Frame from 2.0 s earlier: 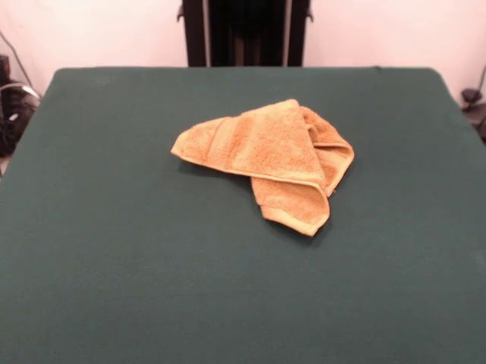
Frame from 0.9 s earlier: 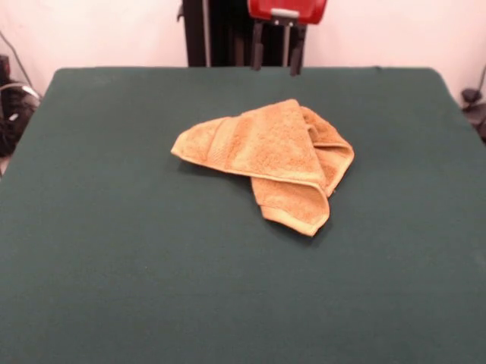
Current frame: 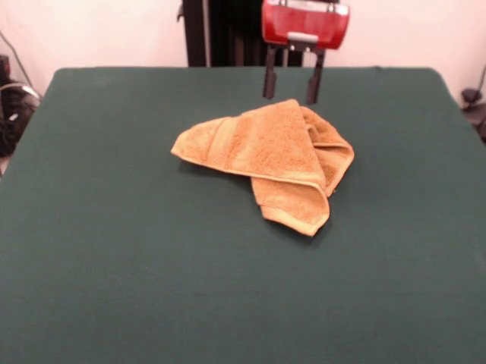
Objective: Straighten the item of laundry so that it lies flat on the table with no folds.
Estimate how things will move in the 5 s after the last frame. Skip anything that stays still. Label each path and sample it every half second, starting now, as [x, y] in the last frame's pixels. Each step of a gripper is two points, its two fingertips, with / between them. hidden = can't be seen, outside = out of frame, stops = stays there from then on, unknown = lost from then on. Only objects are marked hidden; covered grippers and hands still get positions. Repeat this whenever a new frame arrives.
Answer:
gripper: [308, 103]/[276, 98] [312, 140]/[278, 135] [309, 165]/[276, 159] [322, 172]/[291, 167] [340, 178]/[308, 171] [312, 191]/[281, 182] [291, 200]/[261, 191] [310, 189]/[279, 179] [323, 150]/[287, 140] [346, 157]/[311, 147] [344, 170]/[312, 161]

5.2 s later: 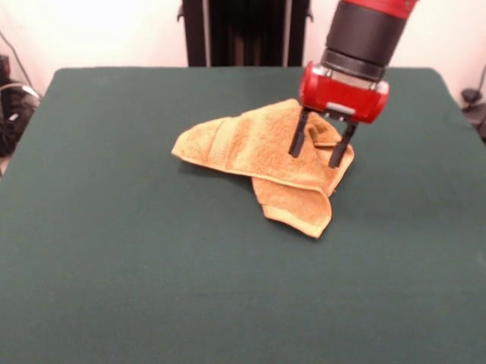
orange towel: [275, 160] [276, 158] [276, 158] [276, 158] [276, 158] [276, 158] [273, 158] [266, 158] [257, 158] [248, 156] [239, 150]
gripper: [334, 173]/[303, 164] [311, 176]/[284, 167] [317, 179]/[290, 169] [326, 168]/[297, 158] [327, 164]/[298, 154] [336, 175]/[309, 166] [331, 184]/[307, 175] [314, 186]/[289, 176] [286, 182]/[260, 169] [247, 175]/[222, 160] [189, 157]/[161, 140]

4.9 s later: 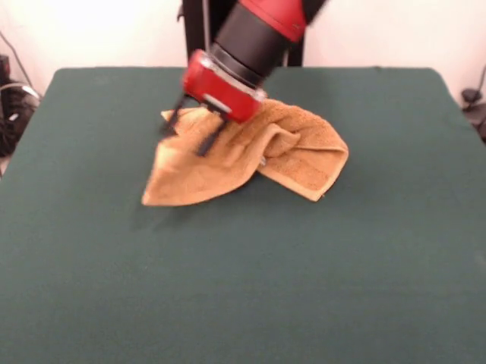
orange towel: [241, 151] [229, 148] [230, 148] [238, 148] [238, 148] [238, 148] [238, 148] [238, 148] [240, 146] stops
gripper: [205, 165]/[179, 149] [136, 110]/[110, 91] [152, 124]/[127, 107] [224, 128]/[198, 116] [252, 119]/[224, 109] [277, 125]/[248, 115] [313, 135]/[283, 126] [322, 166]/[293, 155] [312, 187]/[288, 175] [319, 187]/[295, 174] [327, 167]/[301, 155]

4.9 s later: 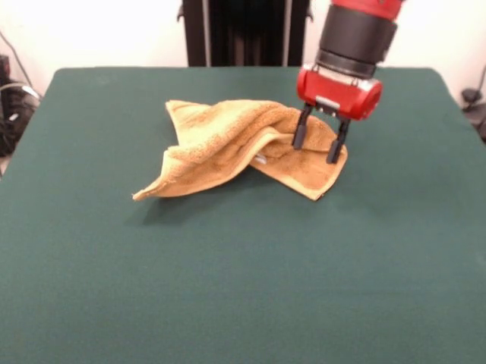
orange towel: [242, 145] [242, 145] [242, 145] [242, 145] [242, 145] [241, 145] [234, 145] [226, 146] [223, 146] [216, 150] [211, 155]
gripper: [327, 167]/[301, 155] [316, 155]/[290, 143] [330, 155]/[303, 144] [342, 153]/[316, 141] [334, 154]/[311, 141] [309, 157]/[287, 143] [291, 152]/[270, 137] [266, 146]/[262, 142] [253, 149]/[253, 149] [240, 153]/[240, 153] [220, 176]/[220, 176]

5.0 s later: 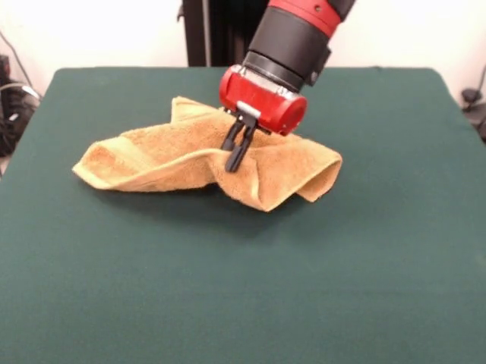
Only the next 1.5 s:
orange towel: [211, 155] [209, 177] [213, 206] [217, 219]
gripper: [222, 170]/[222, 170] [231, 204]/[231, 204] [264, 243]/[264, 243] [283, 260]/[283, 260]

